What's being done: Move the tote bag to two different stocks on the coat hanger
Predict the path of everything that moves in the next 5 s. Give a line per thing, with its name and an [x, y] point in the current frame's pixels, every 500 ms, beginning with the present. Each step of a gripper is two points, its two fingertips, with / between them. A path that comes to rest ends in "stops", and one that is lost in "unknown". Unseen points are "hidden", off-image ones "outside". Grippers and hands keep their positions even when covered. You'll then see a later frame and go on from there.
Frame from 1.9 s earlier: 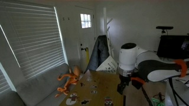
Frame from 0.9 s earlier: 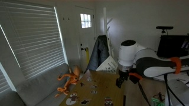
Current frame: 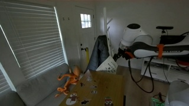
gripper: [123, 57]/[116, 60] [122, 55]/[115, 58] [119, 44]/[112, 47] [117, 41]/[110, 43] [117, 41]/[110, 43] [115, 42]/[109, 44] [114, 40]/[108, 42] [111, 41]/[107, 42] [109, 41]/[105, 42] [107, 40]/[107, 41] [108, 39]/[107, 40]

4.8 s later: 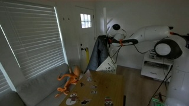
white printed tote bag: [107, 65] [108, 63] [108, 60] [109, 58] [109, 59] [111, 60] [112, 62] [112, 64] [111, 66] [110, 67] [109, 69]
gripper: [107, 40]/[107, 40] [108, 38]/[108, 38] [108, 33]/[108, 33] [109, 28]/[109, 28] [112, 29]/[112, 29] [114, 32]/[114, 32] [112, 35]/[112, 35] [109, 38]/[109, 38] [108, 41]/[108, 41] [107, 45]/[106, 45] [109, 45]/[105, 46]

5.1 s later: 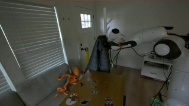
gripper: [109, 45]/[105, 47] [111, 46]/[106, 48] [115, 46]/[110, 49] [119, 47]/[115, 49] [120, 48]/[115, 50] [122, 49]/[118, 51] [120, 51]/[116, 53] [118, 55]/[113, 56] [115, 56]/[111, 57] [113, 57]/[110, 57] [112, 57]/[109, 58]

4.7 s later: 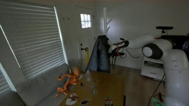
white printed tote bag: hidden hidden hidden [108, 74] [109, 74] [110, 74] [111, 74] [113, 74] [116, 75] [119, 74] [119, 74]
gripper: [112, 57]/[110, 58] [112, 57]/[109, 58] [111, 56]/[110, 56] [110, 54]/[110, 54] [111, 52]/[111, 52] [112, 51]/[112, 51] [114, 48]/[113, 48] [115, 48]/[114, 48] [117, 47]/[117, 47] [120, 45]/[119, 45] [119, 45]/[119, 45]

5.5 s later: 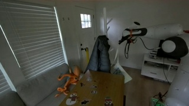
white printed tote bag: [119, 73] [118, 70] [117, 67] [114, 66] [114, 66] [113, 67] [111, 69] [110, 69] stops
gripper: [120, 44]/[120, 44] [119, 41]/[119, 41] [117, 39]/[117, 39] [114, 39]/[114, 39] [113, 39]/[113, 40] [111, 40]/[110, 40] [109, 42]/[109, 42] [109, 41]/[109, 42] [112, 37]/[111, 40] [116, 38]/[113, 39] [119, 40]/[115, 41]

